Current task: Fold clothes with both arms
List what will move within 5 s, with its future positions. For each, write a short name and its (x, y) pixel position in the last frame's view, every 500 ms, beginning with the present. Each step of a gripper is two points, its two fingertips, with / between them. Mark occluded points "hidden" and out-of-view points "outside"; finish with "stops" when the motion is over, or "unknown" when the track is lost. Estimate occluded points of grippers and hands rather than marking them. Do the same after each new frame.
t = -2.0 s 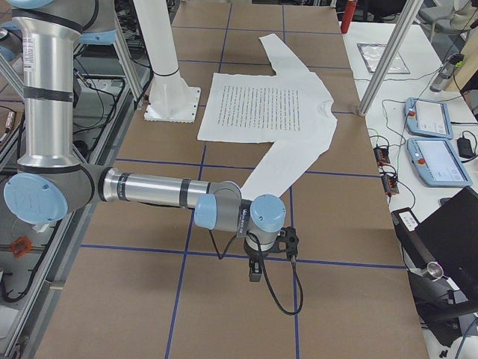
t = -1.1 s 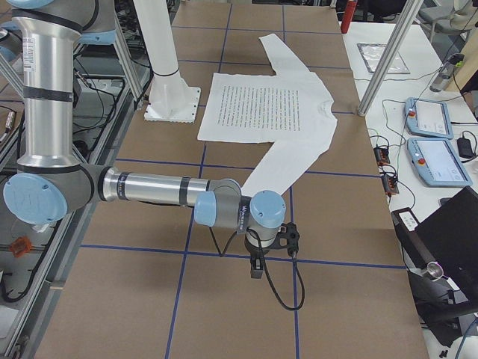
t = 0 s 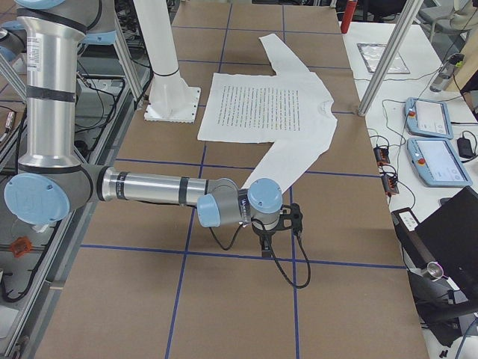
robot's right gripper: (265, 225)/(266, 251) (259, 211)/(260, 234) (253, 205)/(255, 226) (249, 203)/(249, 222) (246, 207)/(246, 227) (241, 211)/(241, 229) (240, 215)/(240, 227) (241, 219)/(241, 222) (246, 206)/(246, 207) (260, 164)/(260, 165) (284, 102)/(284, 103)

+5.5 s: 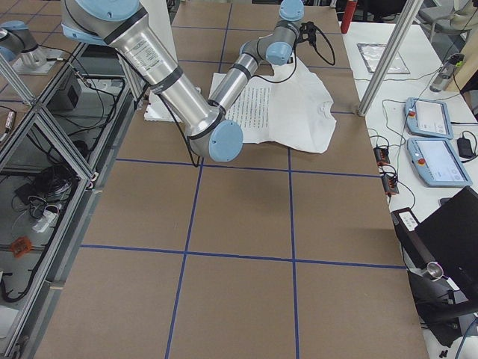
robot's left gripper: outside outside outside outside outside outside/(288, 2) (282, 9)/(281, 15) (274, 20)/(274, 26) (268, 29)/(270, 35) (267, 33)/(268, 40) (267, 36)/(265, 42)
robot's right gripper: (287, 61)/(287, 62) (278, 58)/(278, 59) (281, 70)/(281, 71) (283, 74)/(283, 75) (278, 66)/(282, 76) (278, 67)/(280, 80) (282, 87)/(283, 100) (284, 111)/(287, 124) (281, 125)/(285, 140) (277, 128)/(282, 143) (277, 126)/(281, 141)

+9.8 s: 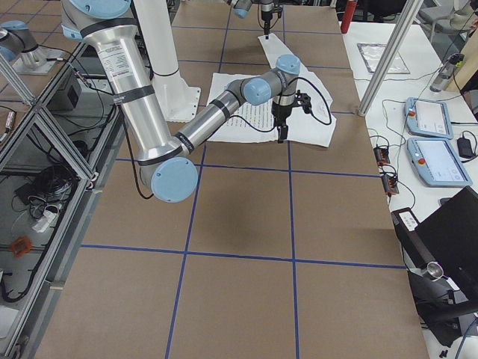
robot's left gripper: (268, 35)/(267, 39) (267, 36)/(267, 38) (267, 36)/(267, 37) (276, 36)/(276, 36) (284, 49)/(284, 49) (285, 61)/(285, 61) (282, 59)/(282, 59) (275, 69)/(275, 69) (280, 91)/(280, 91) (271, 109)/(271, 109) (266, 113)/(266, 113)
robot's right gripper: (276, 127)/(280, 143) (276, 128)/(280, 143) (275, 128)/(280, 144) (275, 133)/(279, 148) (270, 142)/(274, 157) (267, 154)/(270, 171) (267, 158)/(270, 175) (268, 161)/(271, 178) (269, 162)/(272, 179) (273, 160)/(276, 177) (274, 159)/(277, 176)

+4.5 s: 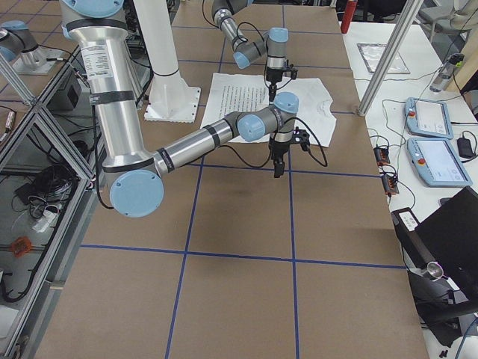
robot's left gripper: (270, 110)/(270, 110) (266, 113)/(266, 113) (269, 110)/(268, 113) (270, 106)/(269, 110) (271, 90)/(270, 95) (262, 69)/(261, 76) (250, 61)/(249, 69) stops
robot's right gripper: (273, 160)/(276, 177) (274, 159)/(277, 176) (274, 156)/(278, 173) (275, 150)/(278, 167) (267, 137)/(267, 154) (253, 134)/(252, 150) (237, 127)/(234, 142) (217, 123)/(214, 137) (207, 126)/(204, 139) (206, 129)/(203, 140) (206, 131)/(203, 141)

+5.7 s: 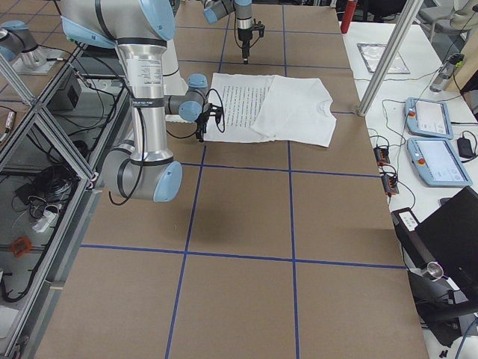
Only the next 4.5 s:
robot's left gripper: (248, 57)/(246, 65) (248, 57)/(246, 65) (248, 57)/(246, 65) (244, 55)/(243, 62) (227, 62)/(227, 69) (220, 67)/(220, 75) (219, 69)/(219, 77) (218, 71)/(218, 78) stops
robot's right gripper: (204, 133)/(202, 142) (203, 135)/(201, 140) (202, 136)/(202, 136) (204, 133)/(204, 133) (205, 131)/(204, 132) (205, 129)/(205, 130) stops

